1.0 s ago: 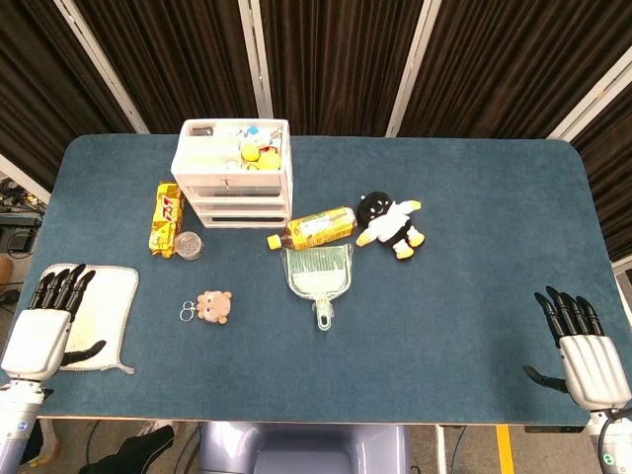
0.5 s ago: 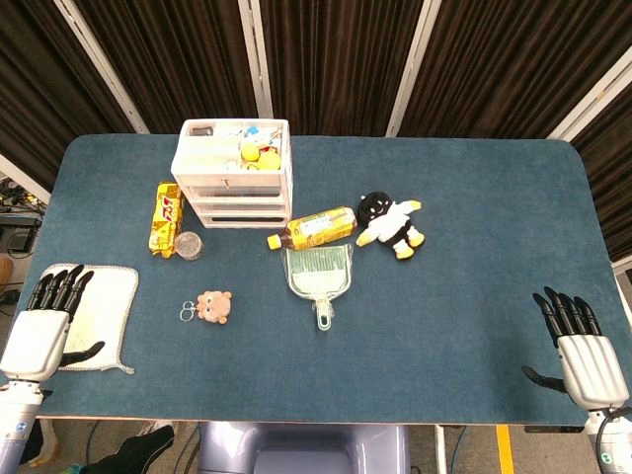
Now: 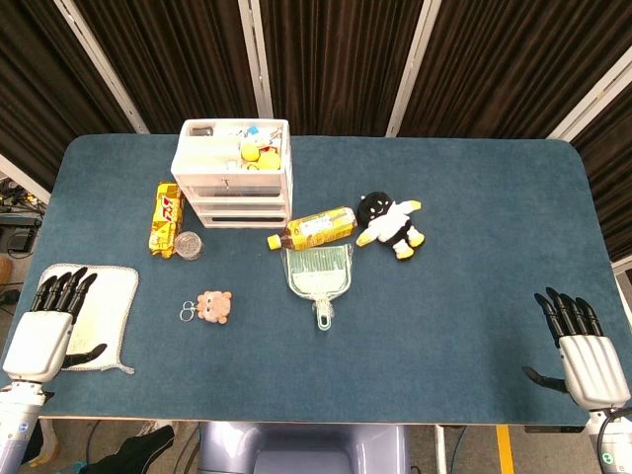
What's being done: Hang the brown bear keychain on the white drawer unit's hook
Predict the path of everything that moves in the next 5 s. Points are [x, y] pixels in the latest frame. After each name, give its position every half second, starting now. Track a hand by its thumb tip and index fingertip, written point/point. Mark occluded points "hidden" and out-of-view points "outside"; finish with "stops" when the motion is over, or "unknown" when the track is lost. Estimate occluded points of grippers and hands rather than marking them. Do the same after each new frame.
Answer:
brown bear keychain: [210, 307] [210, 307] [210, 307] [210, 307] [210, 307] [210, 307] [210, 307] [215, 303] [221, 264] [225, 224] [230, 215]
left robot hand: [106, 345]/[97, 274] [116, 330]/[111, 274] [141, 313]/[141, 286] [173, 311]/[172, 299] [186, 314]/[185, 304] [189, 313]/[188, 305] [192, 312]/[190, 305] [196, 294]/[196, 287] [211, 255]/[213, 249] [222, 217]/[226, 208] [228, 203]/[232, 196]

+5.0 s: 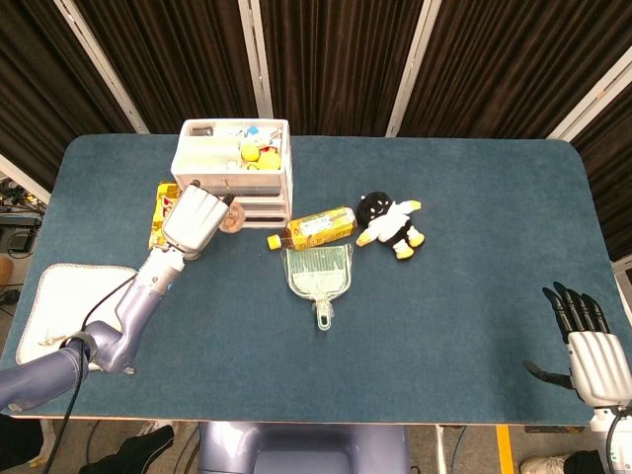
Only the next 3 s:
left robot hand: [228, 203]/[232, 196] [231, 195]/[235, 186] [232, 195]/[236, 185] [236, 195]/[239, 185] [235, 198]/[239, 188] [234, 200]/[242, 183] [234, 201]/[247, 172]

